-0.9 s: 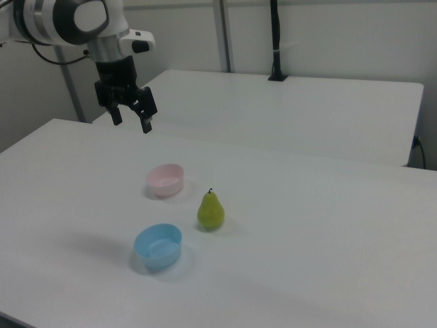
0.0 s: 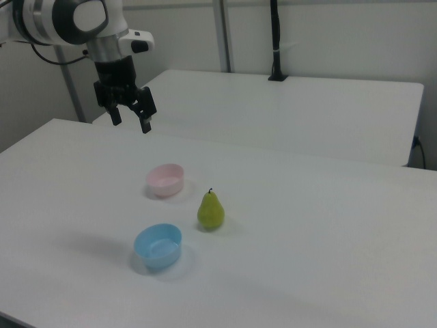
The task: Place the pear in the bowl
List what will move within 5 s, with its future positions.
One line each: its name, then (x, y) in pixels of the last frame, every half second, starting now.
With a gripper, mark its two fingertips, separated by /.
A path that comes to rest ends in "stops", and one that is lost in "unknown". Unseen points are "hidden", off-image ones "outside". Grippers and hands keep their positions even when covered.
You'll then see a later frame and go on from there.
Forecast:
green pear: (211, 211) (211, 211) (211, 211) (211, 211) (211, 211) (211, 209) (212, 206) (204, 196) (185, 176) (166, 155) (162, 158)
gripper: (147, 131)/(120, 124) (156, 134)/(127, 129) (185, 153)/(155, 148) (208, 181)/(178, 177) (222, 201)/(193, 198) (226, 210)/(197, 207) (223, 211)/(203, 209) (223, 194)/(202, 193) (207, 159)/(188, 157) (173, 152)/(156, 150) (174, 163)/(157, 160)

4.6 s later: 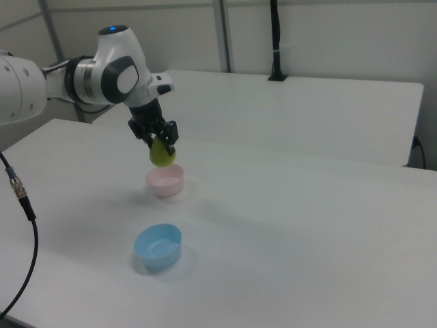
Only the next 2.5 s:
green pear: (162, 150) (162, 160) (162, 170) (163, 174) stops
gripper: (172, 153)/(155, 150) (173, 165)/(157, 163) (171, 173)/(155, 170) (174, 168)/(154, 165) (169, 143)/(145, 139) (154, 132)/(128, 127)

